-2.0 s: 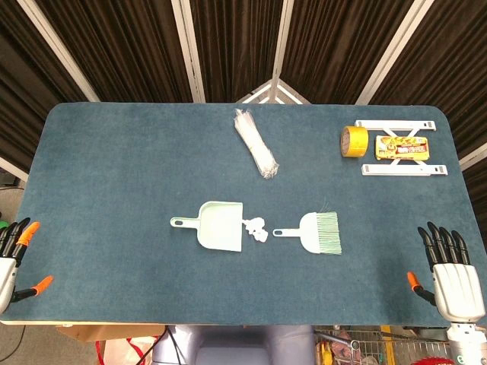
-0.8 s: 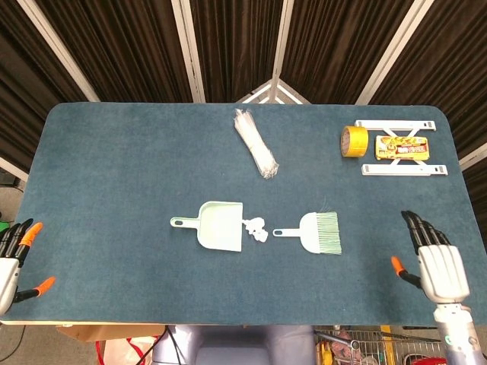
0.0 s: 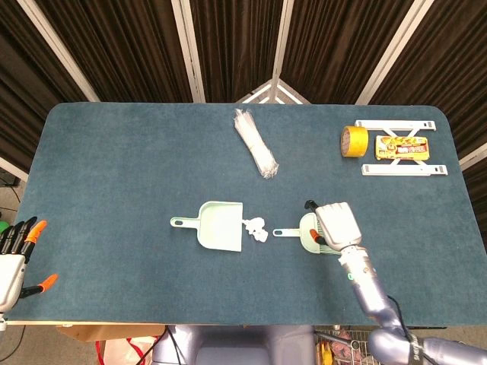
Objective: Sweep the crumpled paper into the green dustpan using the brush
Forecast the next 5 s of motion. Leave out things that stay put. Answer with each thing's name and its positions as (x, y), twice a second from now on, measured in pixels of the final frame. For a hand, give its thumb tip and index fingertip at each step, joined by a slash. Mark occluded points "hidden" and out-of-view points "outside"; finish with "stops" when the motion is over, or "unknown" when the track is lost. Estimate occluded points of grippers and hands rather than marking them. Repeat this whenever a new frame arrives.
green hand brush: (314, 233) (314, 233) (314, 233) (314, 233) (312, 234) (304, 228) (300, 221) (298, 218) (300, 218) (304, 218) (308, 218)
left robot hand: (56, 275)/(45, 221) (55, 275)/(43, 221) (56, 274)/(44, 220) (56, 272)/(44, 219) (56, 273)/(45, 220) (65, 271)/(59, 217) (86, 259)/(88, 205) (116, 241)/(127, 191) (152, 227)/(160, 193) (173, 230)/(179, 203) (179, 234)/(186, 207)
right robot hand: (312, 230)/(307, 205) (295, 238)/(292, 219) (294, 240)/(291, 221) (292, 240)/(290, 222) (290, 240)/(289, 224) (286, 232)/(286, 217) (288, 223)/(288, 207) (292, 215)/(293, 202) (297, 208)/(296, 201) (301, 207)/(300, 200) (306, 207)/(304, 199)

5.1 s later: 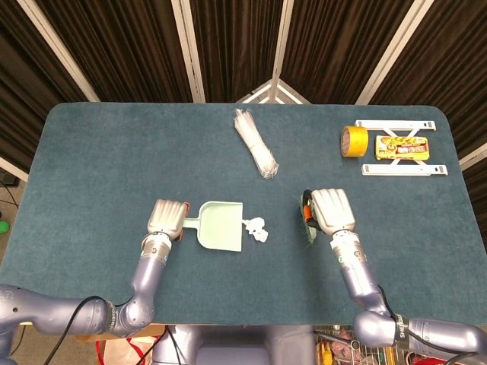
green dustpan: (213, 226) (215, 229) (220, 230) (226, 232) (227, 232) (228, 233) (230, 234) (234, 236) (229, 236) stops
green hand brush: (309, 217) (308, 219) (299, 222) (280, 230) (256, 234) (273, 229) (271, 234) (246, 243) (266, 224) (285, 217) (330, 207)
crumpled white paper: (256, 229) (257, 229) (259, 229) (257, 228) (238, 232) (236, 235) (234, 236) (229, 236) (226, 240) stops
left robot hand: (180, 235)/(187, 208) (186, 234)/(192, 212) (191, 235)/(197, 213) (196, 237)/(203, 215) (197, 238)/(204, 217) (198, 239)/(205, 217) (201, 241)/(207, 219) (205, 243)/(211, 221) (199, 243)/(207, 219) (195, 246)/(203, 205) (164, 230)/(168, 184)
right robot hand: (307, 207)/(305, 199) (306, 208)/(304, 201) (295, 214)/(293, 206) (274, 223)/(273, 215) (257, 223)/(255, 216) (273, 219)/(272, 212) (269, 224)/(268, 217) (247, 233)/(245, 225) (268, 213)/(267, 205) (288, 206)/(288, 199) (328, 200)/(327, 192)

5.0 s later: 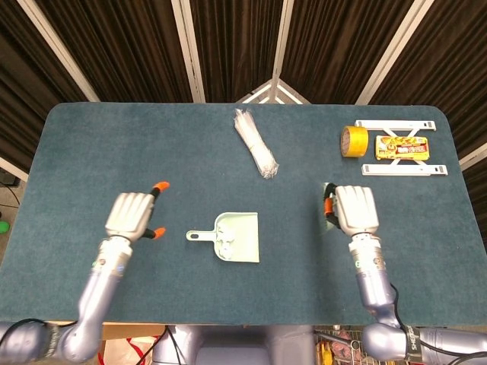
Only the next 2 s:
green hand brush: (330, 207) (352, 230) (344, 240) (319, 243) (319, 243)
left robot hand: (164, 230)/(168, 184) (116, 239)/(110, 184) (88, 257)/(80, 201) (68, 272)/(58, 216) (50, 279)/(39, 224)
right robot hand: (328, 200)/(327, 192) (348, 215)/(348, 185) (343, 236)/(344, 193) (353, 250)/(354, 205) (389, 266)/(392, 222)

